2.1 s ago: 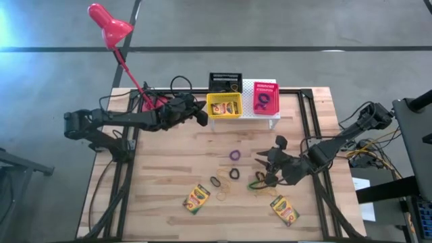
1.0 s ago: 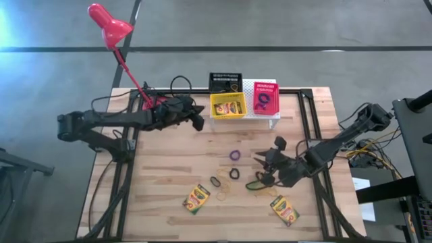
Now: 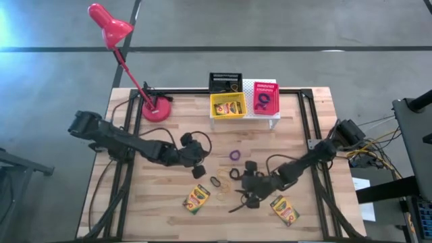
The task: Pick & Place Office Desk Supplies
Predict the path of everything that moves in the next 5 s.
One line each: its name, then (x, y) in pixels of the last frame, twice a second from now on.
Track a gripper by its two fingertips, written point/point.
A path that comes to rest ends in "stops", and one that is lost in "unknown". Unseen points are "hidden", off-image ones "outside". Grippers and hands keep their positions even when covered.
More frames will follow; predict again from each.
black hair tie: (234, 173) (234, 173) (235, 173) (244, 152) (260, 117) (269, 96) (265, 97) (262, 98) stops
robot's left gripper: (208, 152)/(209, 153) (217, 158)/(217, 159) (216, 159)/(216, 159) (216, 159)/(216, 159) (216, 159)/(217, 159) (216, 158)/(217, 158) (216, 158)/(216, 158) (216, 159)/(216, 160) (209, 177)/(209, 178) (214, 177)/(210, 186) (214, 180)/(213, 182)
robot's right gripper: (235, 190)/(235, 180) (236, 182)/(236, 174) (233, 181)/(232, 177) (237, 174)/(237, 173) (261, 110)/(261, 109) (264, 96)/(264, 96) (261, 98)/(262, 96) (257, 105)/(259, 100) (250, 160)/(250, 154) (244, 174)/(244, 168) (246, 176)/(245, 170)

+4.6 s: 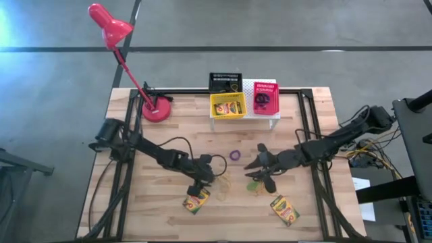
dark gray hair tie: (211, 180) (211, 175) (217, 131) hidden hidden hidden hidden (217, 88) stops
robot's left gripper: (214, 177)/(211, 186) (214, 180)/(214, 181) (220, 138)/(220, 138) (230, 77)/(230, 77) (223, 82)/(226, 84) (213, 78)/(218, 82) (214, 110)/(216, 115) (215, 165)/(215, 172) (209, 166)/(210, 172) stops
robot's right gripper: (245, 175)/(244, 170) (245, 172)/(245, 167) (245, 167)/(245, 163) (240, 169)/(240, 165) (240, 169)/(240, 165) (239, 168)/(240, 165) (248, 176)/(248, 173) (255, 193)/(254, 190) (252, 200)/(251, 194) (251, 191)/(250, 185) (248, 191)/(248, 191)

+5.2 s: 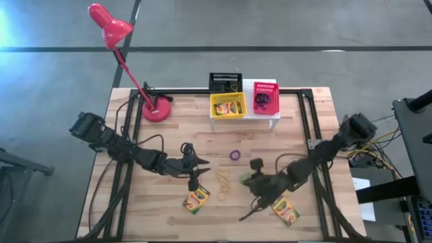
green hair tie: (246, 178) (252, 103) (267, 100) (268, 103) stops
robot's left gripper: (210, 163)/(211, 169) (210, 162)/(211, 168) (210, 162)/(211, 168) (210, 162)/(211, 168) (210, 161)/(211, 167) (210, 161)/(211, 167) (210, 159)/(211, 165) (210, 159)/(211, 165) (212, 159)/(213, 164) (221, 162)/(221, 170) (231, 154)/(232, 168)
robot's right gripper: (242, 182)/(242, 182) (255, 104)/(255, 103) (266, 102)/(267, 102) (267, 105)/(268, 104) (265, 107)/(267, 103) (263, 165)/(263, 160) (271, 186)/(272, 181) (270, 181)/(270, 179) (259, 175)/(259, 175) (242, 166)/(242, 166) (232, 161)/(232, 161)

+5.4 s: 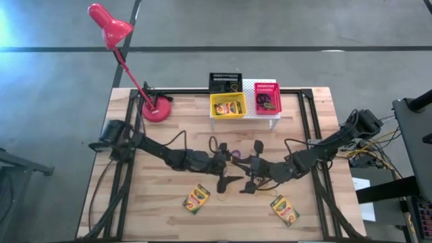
yellow rubber band: (223, 174) hidden hidden (231, 95) hidden hidden (223, 86) stops
robot's left gripper: (243, 162)/(244, 178) (243, 170)/(243, 175) (235, 170)/(235, 170) (235, 124)/(235, 124) (224, 67)/(224, 68) (223, 74)/(225, 76) (217, 72)/(220, 74) (211, 72)/(214, 74) (211, 106)/(213, 110) (217, 164)/(217, 169) (213, 163)/(214, 167)
robot's right gripper: (232, 161)/(232, 161) (233, 163)/(233, 163) (247, 162)/(247, 161) (257, 163)/(257, 162) (257, 159)/(257, 157) (256, 158)/(257, 156) (256, 156)/(257, 154) (256, 156)/(257, 155) (257, 162)/(257, 161) (255, 174)/(256, 171) (234, 168)/(235, 160)

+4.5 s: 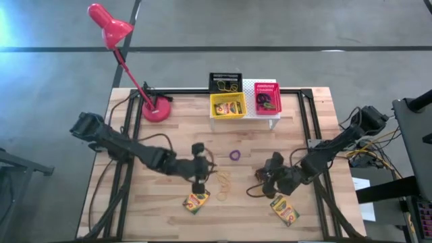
purple hair tie: (235, 155) (235, 155) (235, 155) (239, 148) (250, 115) (263, 99) stops
robot's right gripper: (255, 174)/(256, 171) (234, 168)/(235, 160) (235, 163)/(236, 158) (236, 170)/(235, 169) (248, 120)/(249, 120) (264, 99)/(264, 99) (262, 99)/(267, 95) (259, 144)/(261, 138) (259, 168)/(260, 164) (260, 172)/(261, 169) (260, 183)/(260, 181)

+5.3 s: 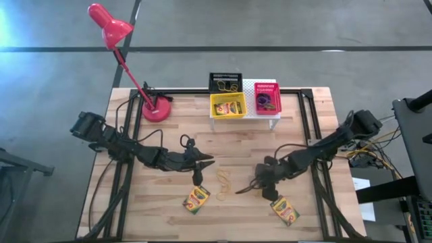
black hair tie: hidden hidden (260, 179) (257, 178) (253, 178) (251, 162) (259, 103) hidden hidden hidden (271, 103)
yellow rubber band: (265, 191) (263, 197) (260, 203) stops
yellow rubber band: hidden hidden hidden hidden hidden (252, 173) (246, 132) stops
robot's right gripper: (259, 187)/(259, 181) (254, 197)/(253, 189) (261, 180)/(262, 173) (261, 181)/(261, 175) (262, 178)/(262, 176) (245, 166)/(245, 166) (264, 97)/(264, 96) (268, 94)/(268, 94) (270, 99)/(272, 97) (263, 117)/(266, 111) (251, 158)/(253, 153)

